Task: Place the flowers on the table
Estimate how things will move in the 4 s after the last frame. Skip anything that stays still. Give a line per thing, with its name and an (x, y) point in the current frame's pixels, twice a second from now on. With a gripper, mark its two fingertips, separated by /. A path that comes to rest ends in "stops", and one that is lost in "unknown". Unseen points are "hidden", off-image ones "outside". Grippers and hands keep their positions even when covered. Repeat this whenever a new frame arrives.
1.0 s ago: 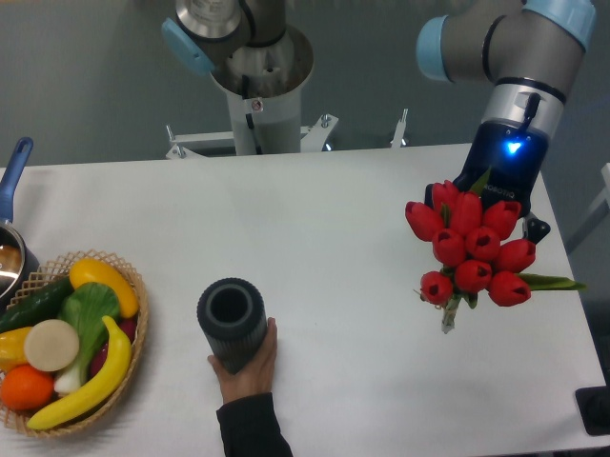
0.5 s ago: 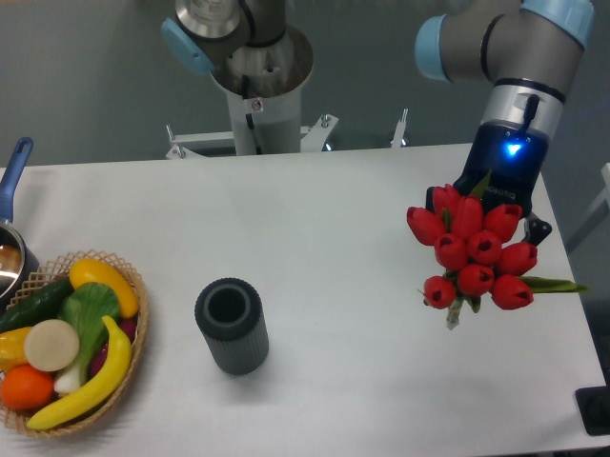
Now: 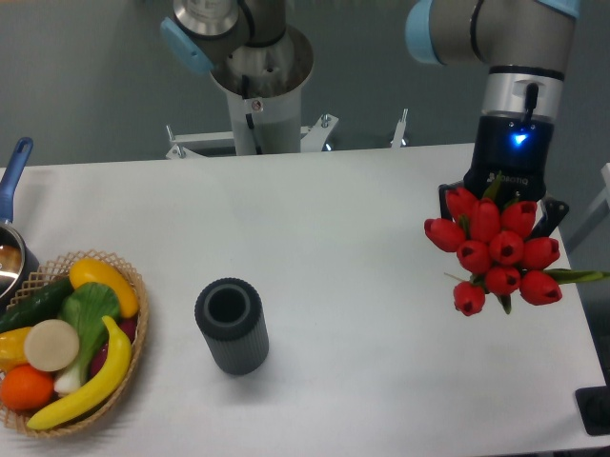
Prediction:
red tulip bouquet: (498, 252) (463, 294) (431, 329) (408, 341) (396, 349) stops
gripper: (504, 276)/(473, 272) (485, 294)/(457, 293) (447, 324)/(423, 322) (417, 339)/(395, 334) (411, 347)/(381, 337) (429, 343)/(376, 328) (480, 298)/(417, 290) (481, 228)/(432, 196) (489, 219)/(438, 187)

